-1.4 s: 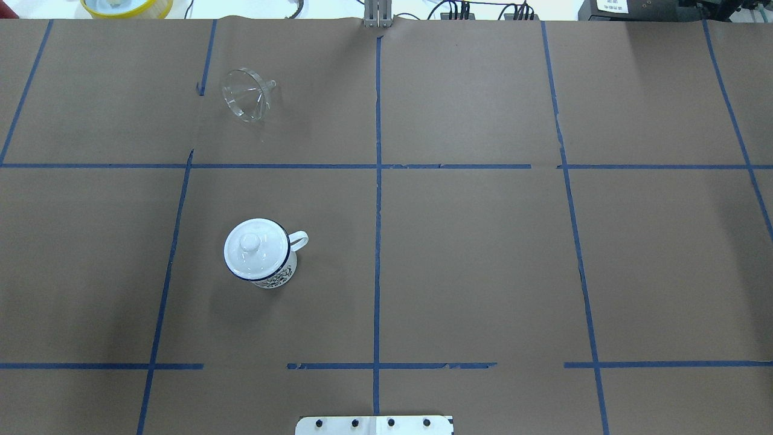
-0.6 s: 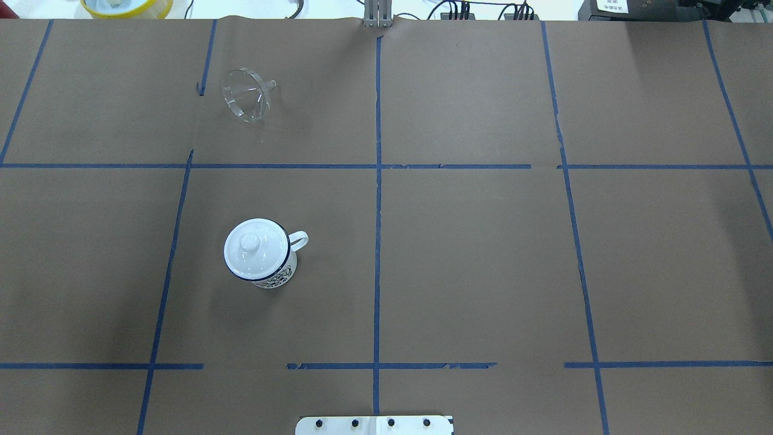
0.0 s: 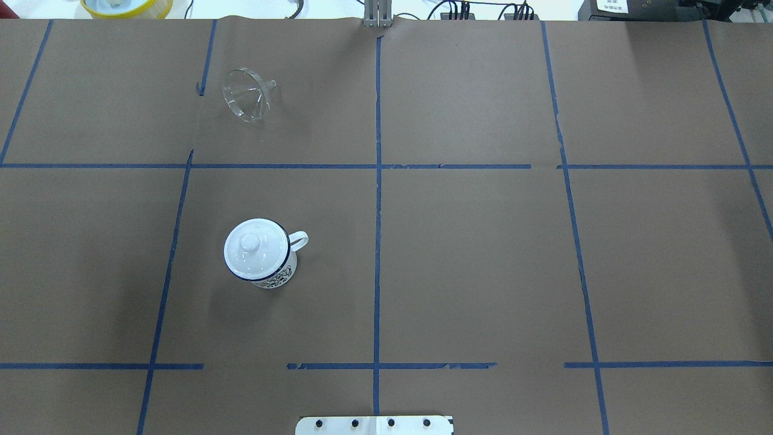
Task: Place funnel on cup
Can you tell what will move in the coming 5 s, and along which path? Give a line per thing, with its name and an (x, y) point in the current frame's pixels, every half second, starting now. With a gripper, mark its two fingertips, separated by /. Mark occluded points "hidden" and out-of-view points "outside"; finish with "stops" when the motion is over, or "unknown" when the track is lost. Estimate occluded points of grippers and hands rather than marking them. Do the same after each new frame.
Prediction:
robot's left gripper: outside outside (10, 123)/(51, 131) (126, 167)/(174, 164) (209, 204)/(261, 197) (226, 228)/(277, 221) (231, 237)/(278, 231) (227, 241)/(275, 235) (227, 243)/(274, 237) (231, 244)/(272, 239) (241, 244)/(261, 242)

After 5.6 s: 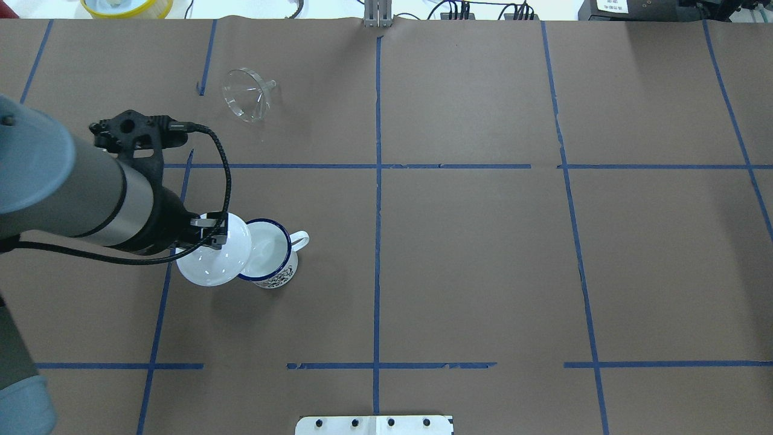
white round lid: (214, 249) (188, 277) (185, 296) (192, 304) (193, 307) stops
robot's left gripper: (195, 244)/(218, 242) (152, 269)/(174, 269) (172, 292)/(191, 294) (178, 304)/(197, 305) (179, 304)/(197, 306) (179, 304)/(199, 305) (163, 296)/(210, 300) (143, 231)/(194, 227) (161, 155)/(199, 127) (222, 104)/(242, 64) (243, 90)/(258, 51)

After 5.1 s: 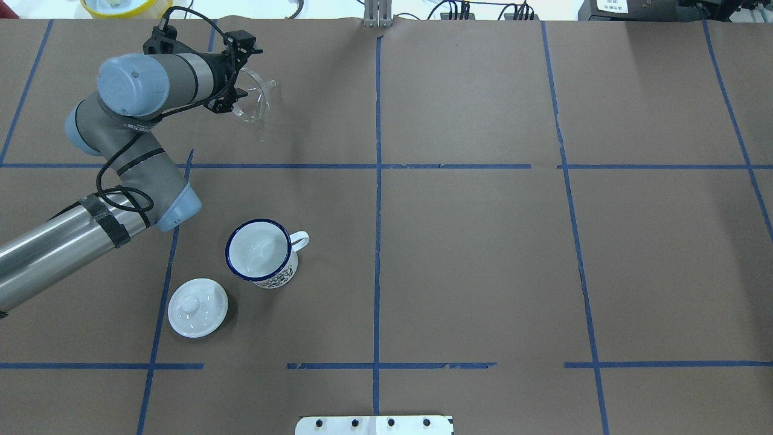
clear glass funnel: (248, 94) (251, 95) (249, 93) (243, 66) (237, 39) (222, 76) (199, 165) (206, 212) (234, 232) (260, 250) (260, 250)
robot's left gripper: (243, 91)/(258, 52) (245, 88)/(258, 54) (250, 74)/(253, 65) (253, 52)/(254, 50) outside (224, 14)/(226, 11) (229, 145)/(231, 144) (243, 191)/(246, 190) (273, 217)/(276, 216) (284, 242)/(286, 241) (288, 238)/(291, 237)

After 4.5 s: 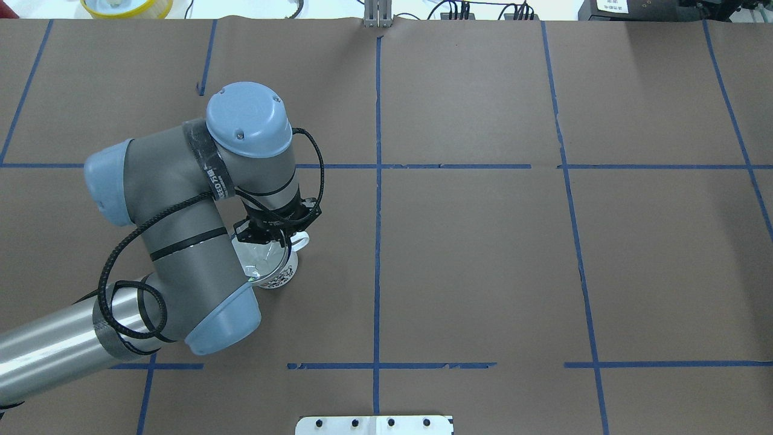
robot's left gripper: (283, 241)/(285, 240) (288, 238)/(291, 237) (288, 237)/(291, 236) (263, 235)/(301, 222) (157, 170)/(214, 165) outside/(2, 130) outside outside outside stops

